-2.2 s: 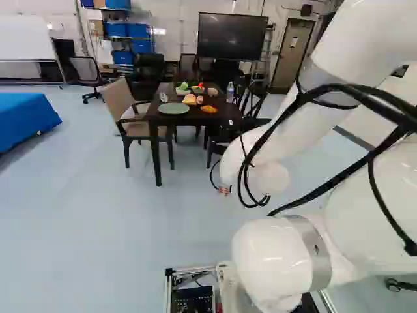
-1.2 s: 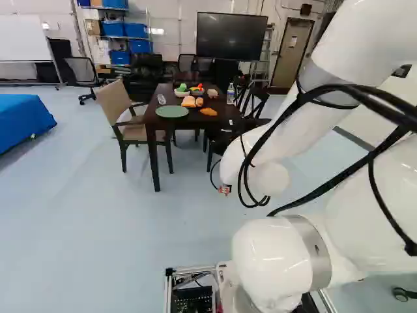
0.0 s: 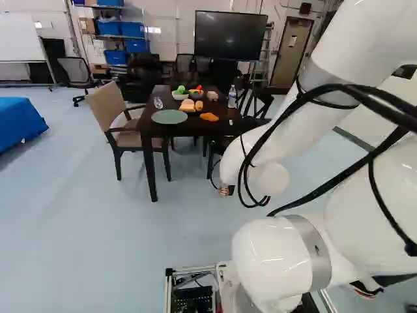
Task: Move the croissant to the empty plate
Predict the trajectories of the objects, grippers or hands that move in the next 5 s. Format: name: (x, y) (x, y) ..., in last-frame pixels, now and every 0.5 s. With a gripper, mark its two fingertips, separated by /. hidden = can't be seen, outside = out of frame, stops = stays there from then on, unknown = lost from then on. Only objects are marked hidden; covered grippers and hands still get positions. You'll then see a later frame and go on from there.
golden-brown croissant: (209, 117) (209, 119) (208, 122) (207, 125) (211, 128) (218, 131) (220, 135) (222, 139) (224, 143) stops

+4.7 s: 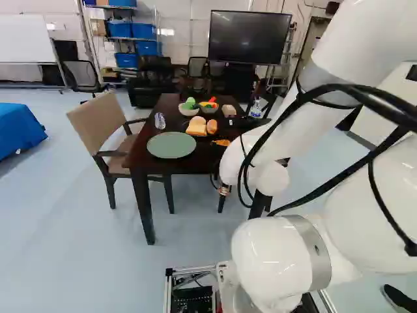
robot's right gripper: (215, 144)/(243, 143) (215, 142)/(243, 141) (215, 130)/(242, 130) (211, 125)/(237, 125) (205, 127)/(230, 126) (206, 131)/(230, 128) (209, 134)/(233, 131) (212, 135)/(236, 132) (215, 134)/(240, 132) (217, 133)/(243, 130) (218, 134)/(243, 129)

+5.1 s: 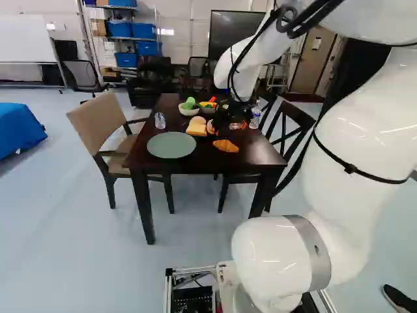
robot's right gripper: (218, 134)/(242, 129) (219, 137)/(240, 126) (222, 139)/(238, 124) (222, 139)/(238, 124) (222, 138)/(237, 124) (221, 138)/(237, 123) (221, 137)/(237, 123) (221, 142)/(236, 128) (220, 148)/(235, 135) stops

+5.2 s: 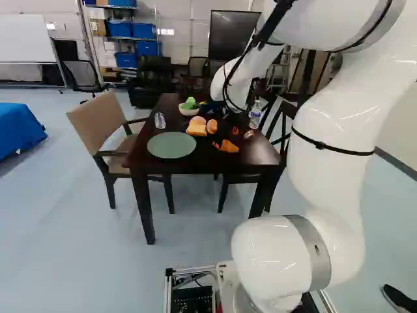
golden-brown croissant: (225, 146) (225, 146) (225, 146) (225, 146) (225, 146) (225, 146) (225, 146) (226, 144) (227, 139) (226, 134) (219, 127)
robot's right gripper: (220, 149)/(234, 136) (218, 149)/(234, 136) (218, 150)/(234, 138) (219, 150)/(233, 139) (221, 150)/(230, 142) (221, 149)/(230, 143) (222, 149)/(229, 143) (222, 149)/(229, 143) (222, 144)/(230, 137) (223, 138)/(231, 131) (218, 129)/(226, 122)

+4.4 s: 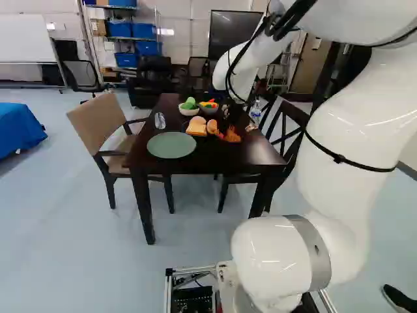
golden-brown croissant: (227, 136) (220, 129) (213, 122) (203, 120) (195, 121) (190, 123) (183, 124) (176, 125) (175, 130) (174, 135) (174, 141)
robot's right gripper: (223, 139)/(231, 132) (220, 131)/(228, 124) (210, 124)/(218, 117) (200, 124)/(208, 116) (191, 125)/(198, 117) (187, 129)/(194, 121) (180, 130)/(187, 122) (172, 129)/(179, 121) (171, 134)/(178, 126) (172, 140)/(178, 132) (171, 145)/(178, 136)

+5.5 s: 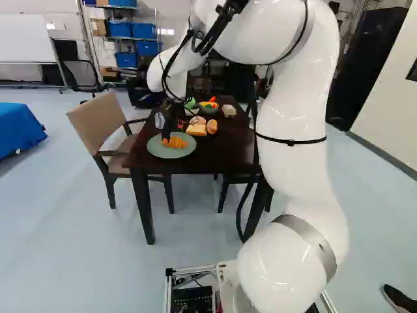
robot's right gripper: (168, 145)/(181, 129) (175, 139)/(189, 123) (185, 133)/(199, 117) (196, 126)/(211, 111) (206, 125)/(222, 111) (216, 125)/(232, 111) (220, 126)/(237, 113) (220, 126)/(237, 113) (219, 127)/(237, 114) (218, 129)/(236, 117) (216, 132)/(236, 120)

